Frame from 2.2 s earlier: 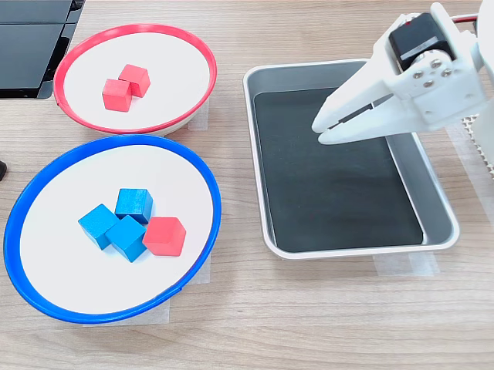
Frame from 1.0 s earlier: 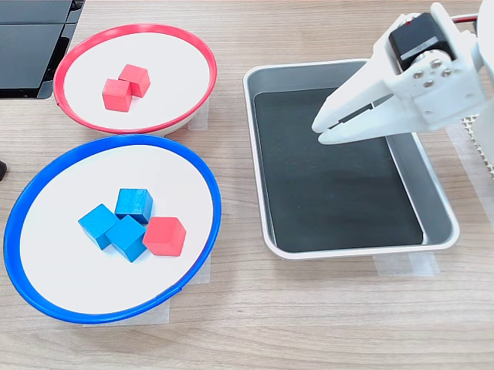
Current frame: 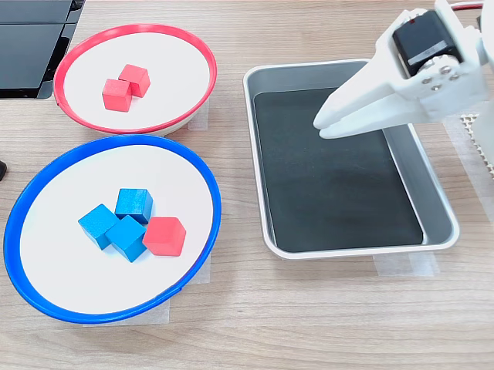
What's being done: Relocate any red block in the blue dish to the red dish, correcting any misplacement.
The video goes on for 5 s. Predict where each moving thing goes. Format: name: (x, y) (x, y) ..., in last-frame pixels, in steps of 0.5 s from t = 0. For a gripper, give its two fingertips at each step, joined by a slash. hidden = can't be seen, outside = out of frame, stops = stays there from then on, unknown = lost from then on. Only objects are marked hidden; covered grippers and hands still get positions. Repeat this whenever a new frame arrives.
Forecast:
red cube: (164, 236) (164, 236) (164, 236) (164, 236) (164, 236) (164, 236) (165, 235) (166, 219) (170, 144) (174, 70) (173, 38)
gripper: (319, 133)/(319, 133) (318, 101)/(318, 101) (212, 110)/(210, 107) (164, 173)/(146, 162) (173, 207)/(145, 195) (175, 226)/(147, 215) (183, 238)/(156, 230) (181, 238)/(177, 237) (168, 228)/(166, 228) (154, 76)/(152, 75) (192, 53)/(191, 52)

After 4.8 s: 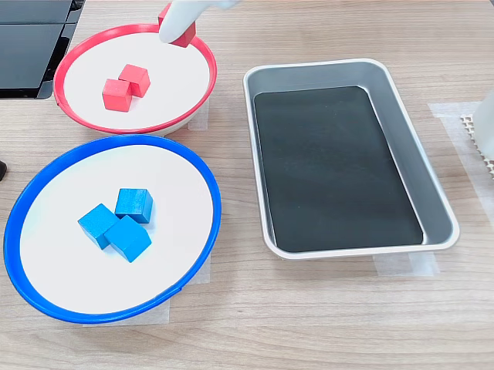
red cube: (177, 25) (167, 56) (157, 87) (155, 97) stops
gripper: (187, 40)/(186, 39) (180, 75)/(180, 74) (165, 103)/(164, 103) (163, 105)/(146, 93) (155, 64)/(144, 53) (252, 65)/(252, 65) (296, 120)/(296, 120) (313, 114)/(313, 114) (317, 122)/(317, 122) (316, 132)/(316, 131) (316, 132)/(316, 132)

